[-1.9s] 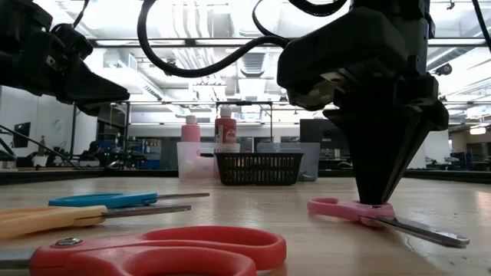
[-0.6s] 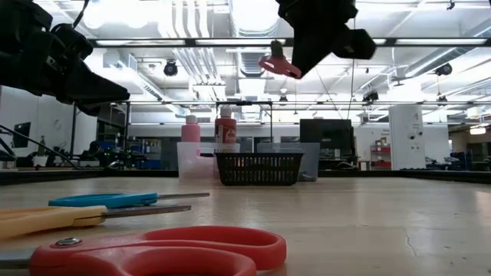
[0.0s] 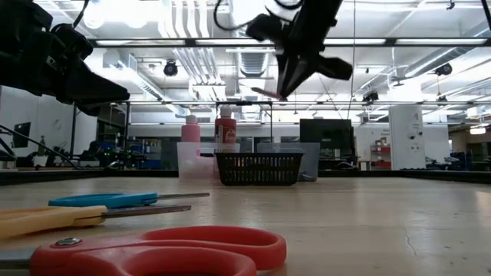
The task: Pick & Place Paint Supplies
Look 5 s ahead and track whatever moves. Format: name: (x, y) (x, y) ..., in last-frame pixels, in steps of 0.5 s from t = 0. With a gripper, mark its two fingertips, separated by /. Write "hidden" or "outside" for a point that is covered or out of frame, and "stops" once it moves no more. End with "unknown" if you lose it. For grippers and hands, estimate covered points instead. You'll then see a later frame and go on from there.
pink scissors: (269, 94) (255, 136) (256, 160) (257, 174) stops
blue scissors: (123, 200) (123, 200) (123, 200) (123, 200) (123, 200) (123, 200) (123, 200) (123, 200) (123, 200) (131, 199) (184, 198)
robot's right gripper: (279, 97)/(280, 97) (273, 137)/(274, 137) (275, 164)/(276, 164) (271, 162)/(280, 164) (267, 147)/(277, 149) (237, 96)/(243, 100) (185, 22)/(187, 30) (136, 43)/(138, 51) (93, 133)/(100, 138) (115, 195)/(121, 193) (157, 208)/(161, 204)

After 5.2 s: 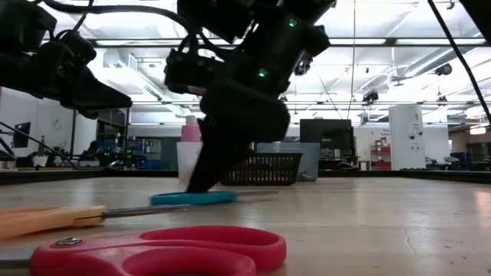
blue scissors: (209, 197) (213, 197) (218, 197) (215, 175) (222, 112) (246, 102) (251, 123) (252, 151) (253, 170) (251, 174) (251, 174)
robot's right gripper: (189, 199)/(190, 195) (203, 200)/(203, 198) (202, 199)/(203, 199) (199, 176)/(199, 176) (219, 107)/(219, 107) (244, 94)/(244, 95) (240, 135)/(240, 135) (238, 159)/(238, 159) (237, 159)/(239, 159) (236, 155)/(238, 155) (226, 106)/(227, 108)

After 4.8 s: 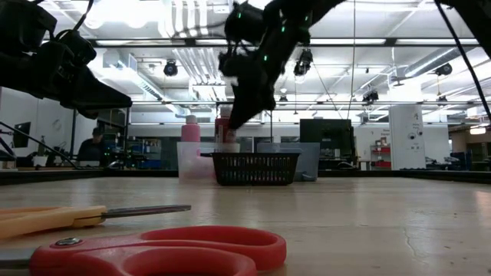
red scissors: (138, 255) (138, 255) (138, 255) (138, 255) (138, 255) (138, 255) (181, 250) (203, 247) (219, 238) (199, 154) (196, 75)
robot's right gripper: (231, 129)/(233, 130) (222, 78)/(224, 81) (234, 51)/(236, 57) (265, 63)/(269, 76) (225, 194)/(236, 194) (233, 249)/(243, 241) (302, 257)/(305, 247) (311, 257)/(312, 255) (315, 243)/(315, 242) (273, 158)/(274, 158) (248, 92)/(248, 92)

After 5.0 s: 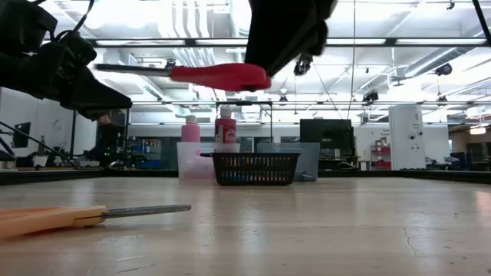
red scissors: (196, 75) (229, 47) (248, 67) (252, 112) (257, 148) (258, 161) (258, 170) stops
robot's right gripper: (248, 92)/(248, 92) (257, 56)/(257, 56) (266, 70)/(266, 70) (266, 116)/(266, 116) (275, 148)/(276, 148) (276, 155)/(276, 155) (277, 157)/(279, 158) (262, 129)/(265, 130) (297, 83)/(298, 85) (347, 59)/(347, 63) (375, 54)/(373, 58)

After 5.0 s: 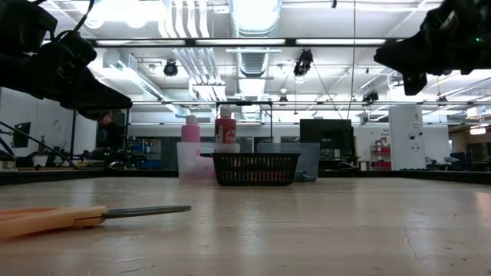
robot's left gripper: (131, 106)/(129, 103) (131, 108)/(129, 105) (131, 108)/(129, 105) (131, 108)/(129, 105) (135, 85)/(135, 77) (129, 49)/(131, 39) (109, 53)/(114, 44) (99, 72)/(108, 46) (57, 123)/(57, 104) (39, 171)/(33, 166) (21, 211)/(10, 217)
robot's right gripper: (375, 54)/(373, 58) (379, 58)/(377, 62) (378, 66)/(376, 71) stops

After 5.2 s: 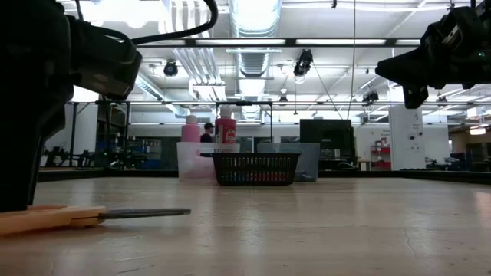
orange scissors: (69, 218) (64, 217) (64, 218) (103, 180) (152, 119) (195, 74) (220, 82) (246, 93) (251, 122) (255, 151) (253, 166)
robot's left gripper: (21, 219)/(11, 226) (16, 223)/(13, 225) (14, 224)/(14, 224) (40, 191)/(41, 191) (121, 112)/(122, 111) (163, 91)/(163, 91) (190, 93)/(190, 92) (223, 104)/(224, 104) (226, 141)/(227, 141) (225, 154)/(226, 154) (222, 157)/(229, 156)

